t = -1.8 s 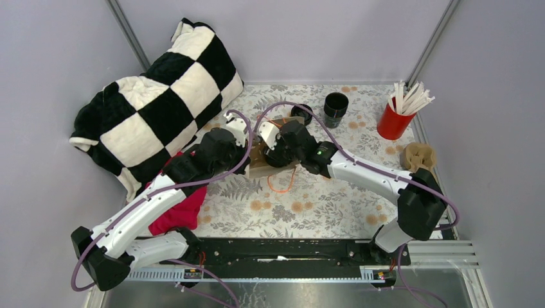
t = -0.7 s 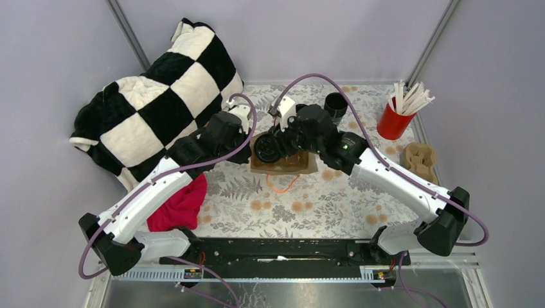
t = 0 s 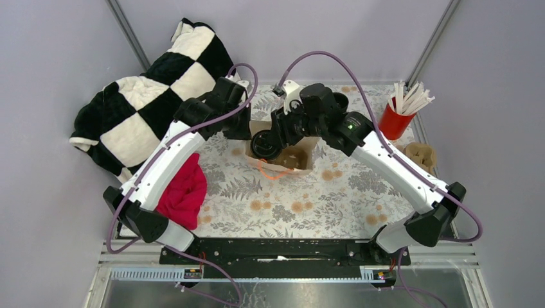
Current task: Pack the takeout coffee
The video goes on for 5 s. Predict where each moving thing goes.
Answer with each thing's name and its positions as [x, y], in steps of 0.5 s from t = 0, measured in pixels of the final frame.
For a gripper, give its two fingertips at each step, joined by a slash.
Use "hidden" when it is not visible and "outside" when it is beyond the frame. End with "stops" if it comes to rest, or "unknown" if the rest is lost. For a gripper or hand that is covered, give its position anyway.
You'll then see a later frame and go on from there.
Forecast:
black lidded coffee cup: [266, 145] [266, 135] [268, 120] [269, 104] [267, 87] [265, 80] [264, 81] [263, 81] [263, 81] [260, 85] [264, 96]
robot's left gripper: [250, 137]/[250, 137] [247, 141]/[249, 141] [227, 128]/[250, 127] [219, 106]/[245, 102] [215, 87]/[228, 74] [229, 89]/[245, 109] [247, 82]/[261, 109] [254, 79]/[267, 103] [254, 80]/[266, 100] [250, 83]/[263, 102] [255, 96]/[266, 115]
robot's right gripper: [267, 140]/[274, 134] [268, 126]/[276, 124] [271, 115]/[278, 114] [275, 94]/[281, 95] [275, 76]/[279, 79] [278, 69]/[280, 74] [275, 69]/[277, 75] [275, 68]/[276, 74] [275, 64]/[278, 76] [285, 59]/[296, 61] [282, 75]/[290, 73]

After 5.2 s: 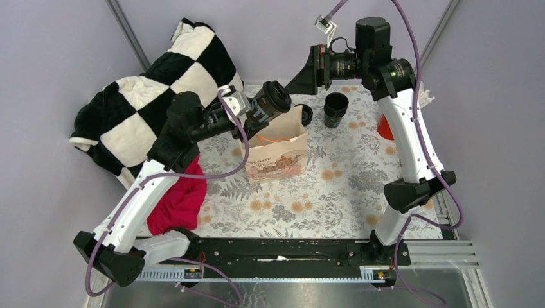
black lidded coffee cup: [268, 104] [272, 114] [272, 116] [272, 118] [272, 120] [270, 123] [282, 117] [294, 112] [303, 108] [305, 111] [304, 119]
robot's left gripper: [260, 103]/[269, 122] [263, 112]/[271, 133] [265, 114]/[272, 135] [264, 117]/[272, 138] [262, 113]/[272, 139] [259, 110]/[271, 139] [222, 99]/[248, 117] [237, 118]/[260, 116] [232, 134]/[250, 130] [238, 135]/[240, 135] [236, 124]/[236, 124]
robot's right gripper: [284, 91]/[291, 85] [279, 109]/[285, 100] [282, 113]/[287, 103] [278, 118]/[285, 107] [277, 118]/[283, 108] [274, 120]/[282, 112] [280, 112]/[291, 104] [299, 106]/[315, 93] [305, 114]/[321, 99] [308, 116]/[323, 98] [309, 129]/[321, 108]

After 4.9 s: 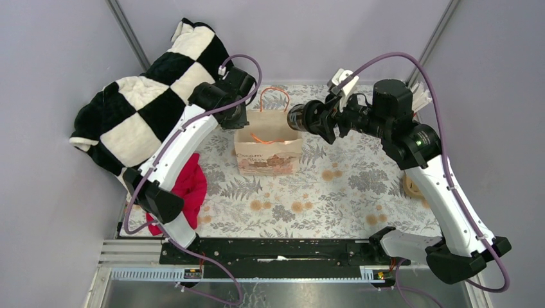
paper bag with orange handles: [268, 143] [255, 138] [259, 138] [263, 140] [278, 141] [279, 147] [277, 155] [275, 157] [279, 152] [288, 149] [288, 151]
black lidded coffee cup: [307, 117] [296, 124] [289, 133] [284, 140] [287, 138] hidden hidden [285, 185] [274, 183] hidden hidden
robot's left gripper: [237, 126]/[237, 126] [231, 111]/[231, 111] [240, 118]/[240, 118] [241, 119]/[241, 119] [257, 116]/[257, 116] [254, 140]/[254, 140] [246, 151]/[246, 151] [244, 152]/[244, 152] [252, 146]/[252, 146] stops
robot's right gripper: [309, 125]/[323, 106] [299, 135]/[307, 112] [286, 157]/[291, 132] [288, 149]/[295, 124] [290, 150]/[296, 125] [293, 157]/[298, 132] [285, 184]/[286, 158] [290, 195]/[295, 169] [286, 193]/[291, 165] [272, 181]/[274, 156] [284, 174]/[282, 151]

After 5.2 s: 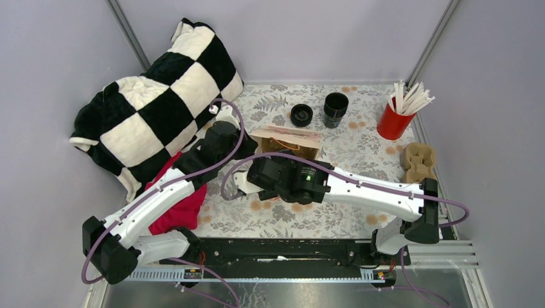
paper bag with orange handles: [287, 151] [287, 147] [285, 142] [281, 141] [279, 143] [280, 149] [280, 150] [276, 152] [271, 152] [269, 154] [267, 155]
robot's left gripper: [257, 143]/[257, 143] [258, 144]/[258, 144] [258, 147]/[258, 147] [257, 149]/[257, 149] [256, 151]/[256, 151] [256, 159]/[256, 159] [258, 159]/[258, 159] [257, 166]/[257, 166] [254, 167]/[254, 167] [249, 168]/[249, 168] [248, 172]/[248, 172]
robot's right gripper: [282, 175]/[279, 153] [290, 183]/[285, 162] [291, 170]/[288, 149] [286, 166]/[282, 146] [288, 164]/[283, 143] [287, 168]/[281, 148] [285, 168]/[278, 148] [284, 164]/[278, 145] [282, 167]/[276, 148] [282, 163]/[276, 144] [279, 162]/[274, 143]

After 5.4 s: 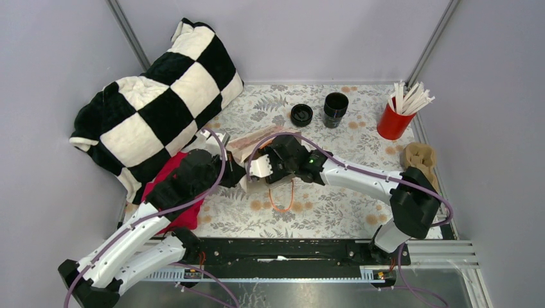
robot's left gripper: [246, 170]/[246, 170] [241, 167]/[241, 167] [236, 168]/[236, 168] [237, 167]/[237, 167] [242, 165]/[242, 165] [242, 175]/[242, 175] [241, 179]/[241, 179] [232, 171]/[232, 171] [226, 161]/[234, 160] [226, 151]/[227, 151] [229, 156]/[229, 156]
robot's right gripper: [276, 164]/[272, 145] [272, 177]/[269, 157] [276, 163]/[271, 144] [270, 157]/[266, 139] [271, 160]/[268, 141] [276, 172]/[269, 153] [273, 168]/[264, 149] [270, 173]/[263, 154] [267, 172]/[261, 152] stops

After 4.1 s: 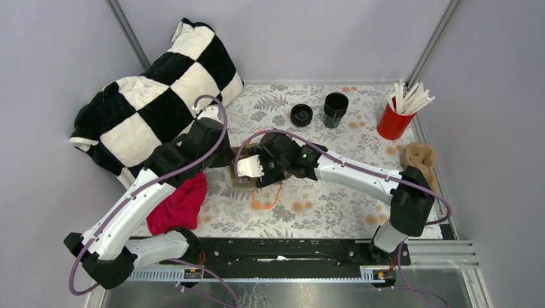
robot's left gripper: [226, 155]/[233, 154] [226, 151]/[226, 151] [230, 157]/[230, 157] [233, 161]/[233, 161] [234, 162]/[234, 162] [235, 163]/[235, 163] [237, 163]/[237, 163] [244, 166]/[244, 166] [243, 167]/[243, 167] [211, 155]/[235, 156] [193, 139]/[221, 140]
robot's right gripper: [267, 172]/[261, 152] [267, 169]/[261, 149] [269, 168]/[261, 149] [270, 163]/[263, 145] [273, 158]/[267, 139] [270, 159]/[265, 141] [266, 158]/[261, 140] [270, 162]/[265, 143] [276, 171]/[271, 152] [269, 173]/[265, 154] [267, 172]/[264, 153]

